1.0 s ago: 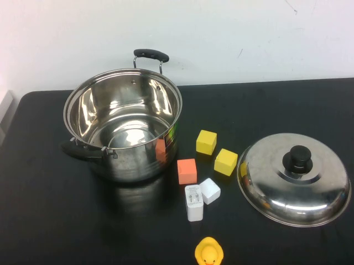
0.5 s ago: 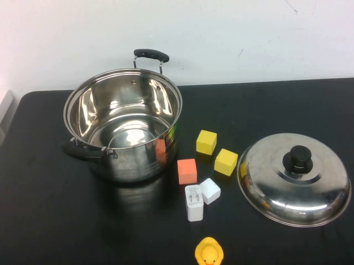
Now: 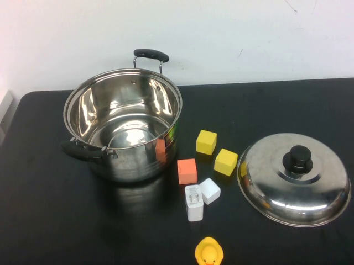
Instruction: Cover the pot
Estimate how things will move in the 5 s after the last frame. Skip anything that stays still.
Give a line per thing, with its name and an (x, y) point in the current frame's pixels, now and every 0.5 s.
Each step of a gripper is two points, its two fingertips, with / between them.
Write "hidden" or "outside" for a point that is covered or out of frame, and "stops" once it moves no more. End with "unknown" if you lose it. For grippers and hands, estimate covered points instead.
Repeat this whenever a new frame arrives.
steel lid with black knob: (294, 179) (294, 179) (294, 179) (294, 179) (294, 179) (295, 174) (298, 164) (278, 102) (194, 75) (133, 91) (123, 100)
robot's right gripper: outside outside outside outside (309, 115)/(346, 111) (284, 153)/(316, 146) (291, 155)/(308, 151) (292, 96)/(312, 92) (158, 36)/(176, 28) (112, 59)/(129, 51) (109, 78)/(125, 71)

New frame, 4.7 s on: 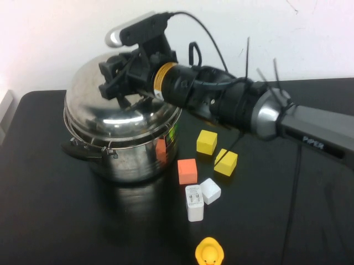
steel lid with black knob: (123, 96) (122, 102) (124, 107) (130, 106) (153, 104) (178, 104) stops
steel pot with black handles: (123, 123) (123, 123) (124, 123) (130, 122) (153, 121) (178, 121) stops
yellow cube: (206, 142) (206, 142) (206, 142) (206, 142) (219, 142) (236, 141) stops
orange cube: (187, 171) (187, 171) (187, 171) (187, 171) (199, 173) (214, 176) stops
robot's right gripper: (107, 69)/(123, 61) (109, 78)/(125, 70) (106, 81)/(122, 74) (112, 83)/(127, 76) (145, 84)/(164, 78) (172, 73)/(194, 66) (173, 31)/(187, 26) (303, 84)/(304, 84) outside outside outside

